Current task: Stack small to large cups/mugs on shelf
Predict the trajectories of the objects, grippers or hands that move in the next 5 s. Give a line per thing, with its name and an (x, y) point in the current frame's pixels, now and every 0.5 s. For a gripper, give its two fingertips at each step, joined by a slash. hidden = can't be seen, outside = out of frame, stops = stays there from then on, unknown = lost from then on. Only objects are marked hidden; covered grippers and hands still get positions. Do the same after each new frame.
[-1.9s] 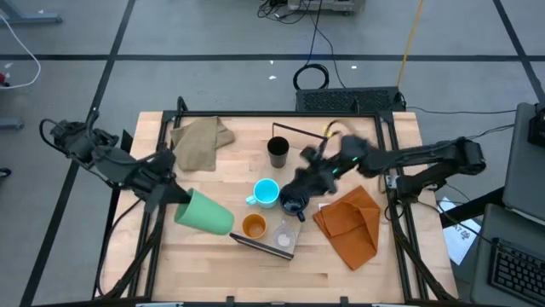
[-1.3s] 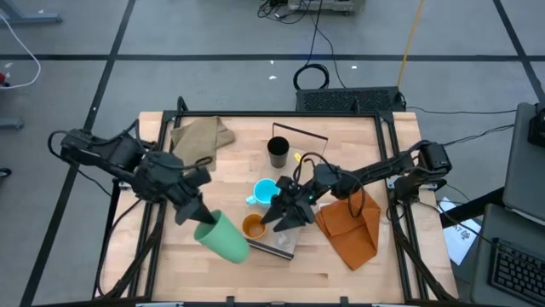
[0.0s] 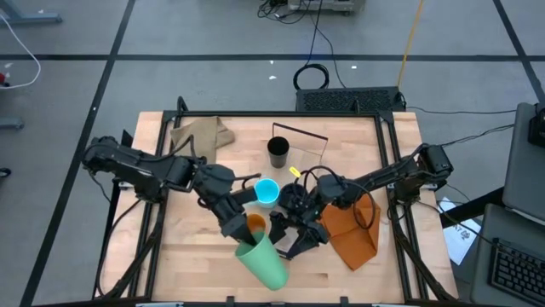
green plastic cup: (262, 261) (267, 261) (272, 262) (275, 264) (277, 263) (282, 257) (284, 257) (284, 252) (282, 241) (279, 184) (289, 153)
robot's left gripper: (255, 245)/(255, 245) (262, 240)/(262, 240) (267, 246)/(267, 246) (269, 244)/(269, 244) (272, 242)/(272, 242) (276, 238)/(276, 238) (277, 241)/(277, 241) (267, 246)/(268, 247) (242, 221)/(243, 222) (215, 179)/(215, 181) (199, 162)/(198, 163)
robot's right gripper: (286, 256)/(267, 248) (286, 260)/(267, 251) (285, 262)/(267, 253) (286, 264)/(267, 255) (290, 273)/(270, 265) (288, 274)/(267, 264) (289, 275)/(268, 266) (291, 272)/(271, 264) (292, 264)/(271, 258) (275, 205)/(261, 191) (277, 160)/(277, 141)

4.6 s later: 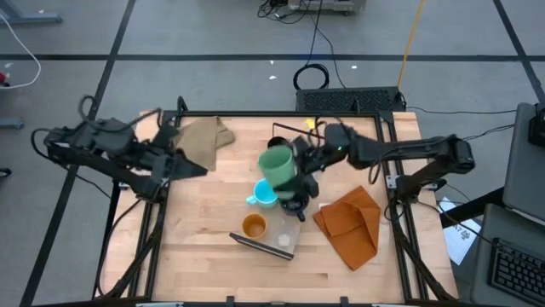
green plastic cup: (278, 171) (291, 149) (309, 143) (313, 156) (314, 159) (311, 158) (308, 157) (304, 157) (304, 158) (303, 161) (302, 163)
robot's left gripper: (210, 173)/(209, 175) (198, 160)/(197, 161) (199, 156)/(198, 157) (200, 150)/(200, 151) stops
robot's right gripper: (273, 190)/(264, 173) (277, 158)/(279, 139) (294, 150)/(301, 134) (300, 164)/(307, 148) (303, 165)/(311, 149) (297, 166)/(306, 151) (295, 163)/(305, 148) (291, 163)/(301, 149) (291, 165)/(300, 151) (290, 167)/(300, 153) (289, 171)/(297, 156)

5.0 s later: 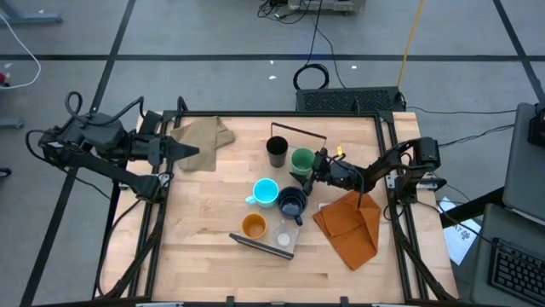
robot's left gripper: (201, 150)/(201, 150) (202, 152)/(202, 153) (203, 152)/(203, 153) (203, 152)/(203, 153) (204, 151)/(204, 152) (213, 150)/(214, 152) (222, 149)/(222, 151) (236, 159)/(234, 162) (215, 156)/(215, 157) (186, 145)/(186, 146) (196, 162)/(196, 162)
robot's right gripper: (289, 171)/(297, 156) (290, 172)/(298, 158) (290, 173)/(299, 157) (301, 174)/(310, 158) (318, 195)/(315, 177) (359, 188)/(338, 175) (389, 182)/(358, 175) (361, 200)/(358, 197) (353, 174)/(353, 174) (356, 171)/(356, 171) (344, 189)/(344, 189)

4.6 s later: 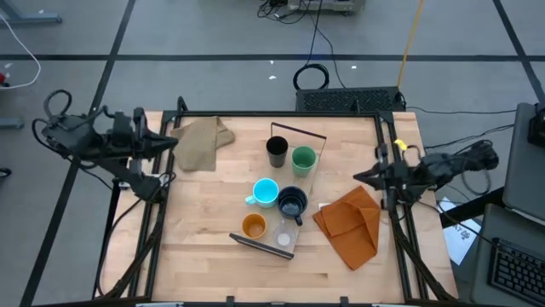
robot's left gripper: (183, 143)/(183, 143) (201, 167)/(201, 167) (218, 174)/(218, 174) (222, 175)/(222, 175) (221, 177)/(221, 177) (222, 167)/(222, 167) (221, 170)/(220, 170) (220, 165)/(220, 166) (220, 166)/(220, 166) (220, 166)/(220, 167) (200, 161)/(200, 163)
robot's right gripper: (353, 176)/(353, 176) (342, 188)/(342, 188) (338, 188)/(338, 188) (335, 184)/(335, 184) (335, 178)/(335, 178) (330, 170)/(330, 170) (336, 177)/(336, 177) (336, 165)/(336, 165) (336, 166)/(336, 166) (345, 179)/(345, 179) (365, 186)/(365, 186)

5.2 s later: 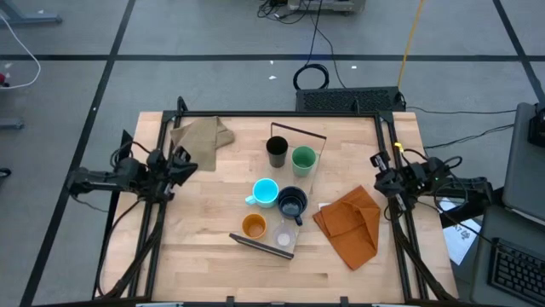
robot's left gripper: (198, 166)/(197, 168) (199, 168)/(198, 170) (199, 168)/(198, 170) (199, 168)/(198, 170) (199, 168)/(198, 170) (199, 168)/(198, 170) (199, 168)/(198, 170) (214, 179)/(213, 181) (213, 173)/(214, 175) stops
robot's right gripper: (369, 188)/(369, 188) (368, 190)/(368, 190) (368, 190)/(368, 190) (351, 182)/(351, 182) (341, 180)/(341, 180) stops

